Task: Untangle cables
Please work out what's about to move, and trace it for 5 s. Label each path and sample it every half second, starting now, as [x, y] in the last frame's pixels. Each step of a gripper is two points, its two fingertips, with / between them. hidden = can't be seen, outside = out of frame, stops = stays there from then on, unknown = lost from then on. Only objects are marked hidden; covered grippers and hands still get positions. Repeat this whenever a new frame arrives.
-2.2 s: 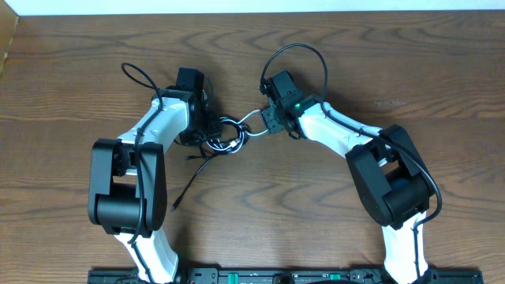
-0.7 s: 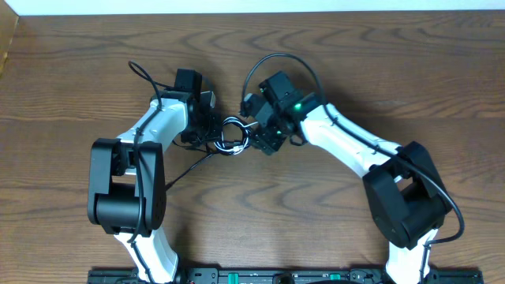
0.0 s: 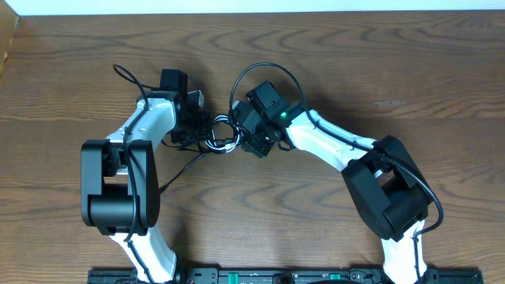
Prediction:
white cable: [226, 135] [226, 135] [229, 134] [232, 135] [236, 133] [238, 136] [236, 137] [233, 139] [234, 138] [230, 135] [222, 136]
robot's left gripper: [205, 135]/[211, 134] [205, 135]/[211, 134] [205, 135]/[211, 134] [209, 136]/[210, 135] [211, 135]/[213, 135] [213, 138]/[223, 136] [213, 138]/[225, 135] [213, 141]/[220, 140] [221, 141]/[222, 141] [214, 118]/[215, 117] [186, 117]/[187, 117]
robot's right gripper: [243, 147]/[253, 132] [247, 145]/[247, 145] [251, 135]/[251, 135] [270, 132]/[270, 132] [279, 138]/[284, 131] [265, 137]/[281, 118] [253, 133]/[268, 121] [242, 138]/[257, 130] [246, 134]/[246, 134] stops

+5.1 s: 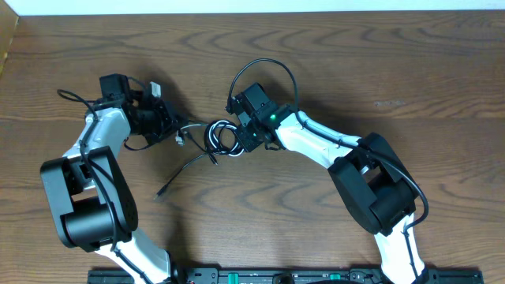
robot's left gripper: [185, 120]/[185, 119] [180, 123]/[182, 122] [178, 123]/[179, 122] [187, 121]/[189, 120] [195, 120]/[196, 119] stops
robot's right gripper: [243, 135]/[243, 135] [242, 130]/[244, 129] [236, 124]/[256, 107] [235, 129]/[252, 116] [241, 136]/[252, 129] [243, 134]/[246, 132] [242, 131]/[242, 131] stops

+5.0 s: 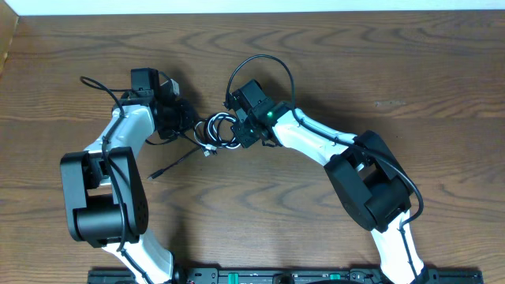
white cable: [221, 132] [221, 132] [223, 132] [235, 130] stops
black cable: [208, 137] [208, 136] [208, 135] [220, 133] stops
robot's left gripper: [195, 119]/[196, 119] [199, 120]/[205, 117] [203, 119]/[204, 119] [214, 115]/[215, 115] stops
robot's right gripper: [240, 131]/[243, 129] [239, 132]/[247, 126] [242, 130]/[243, 129] [247, 118]/[254, 114] [238, 119]/[254, 110] [238, 119]/[253, 112] [239, 119]/[254, 112] [239, 122]/[259, 113] stops

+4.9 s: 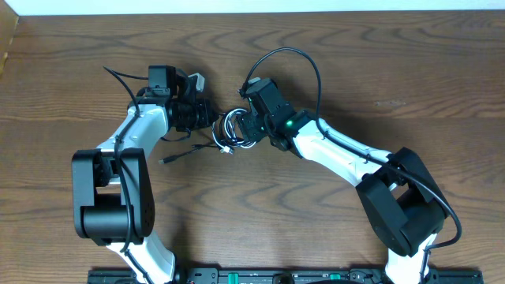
robot's right gripper: [239, 122]/[259, 113] [238, 124]/[258, 114] [242, 127]/[256, 121] [250, 125]/[250, 125] [245, 123]/[261, 116] [246, 121]/[267, 112] [250, 124]/[264, 118] [252, 123]/[262, 119] stops

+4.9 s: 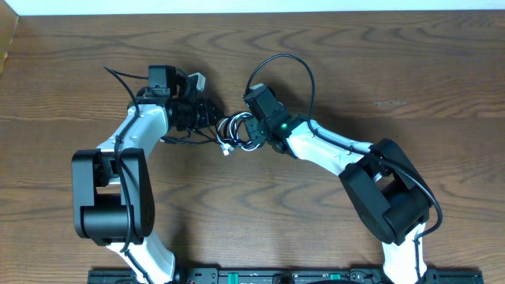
robot's left gripper: [213, 115]/[223, 113] [212, 115]/[223, 113] [212, 115]/[224, 113] [209, 115]/[227, 112] [206, 116]/[231, 111] [205, 115]/[231, 111] [215, 113]/[221, 112] [215, 115]/[224, 114] [216, 118]/[227, 118] [214, 118]/[216, 118] [195, 123]/[202, 122]
robot's right gripper: [254, 122]/[260, 119] [254, 122]/[260, 119] [249, 124]/[265, 117] [249, 124]/[264, 117] [249, 124]/[265, 117] [243, 126]/[270, 115] [254, 121]/[257, 119] [254, 121]/[257, 119] [254, 121]/[258, 119] [254, 121]/[258, 119] [248, 123]/[263, 117]

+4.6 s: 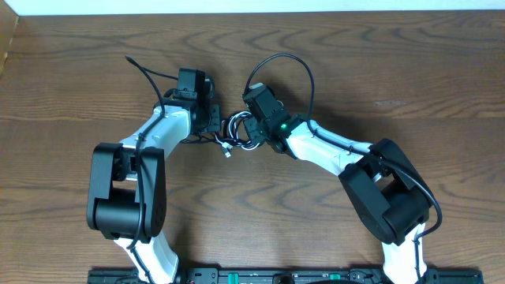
white cable: [239, 133] [240, 133] [243, 133] [241, 133] [228, 137] [224, 141] stops
black cable: [224, 133] [225, 132] [227, 132] [226, 132] [215, 135] [212, 138] stops
robot's left gripper: [211, 119]/[213, 119] [195, 123]/[202, 122] [208, 120]/[219, 118] [210, 120]/[221, 118] [210, 119]/[221, 117] [210, 119]/[221, 117] [210, 119]/[221, 117] [210, 119]/[221, 117] [210, 119]/[221, 117] [206, 130]/[217, 128] [208, 135]/[219, 133]
robot's right gripper: [254, 121]/[258, 119] [246, 124]/[265, 116] [251, 124]/[278, 114] [254, 122]/[272, 118] [233, 130]/[240, 125] [229, 133]/[242, 124] [233, 136]/[242, 130] [236, 137]/[241, 134] [240, 134]/[240, 134] stops

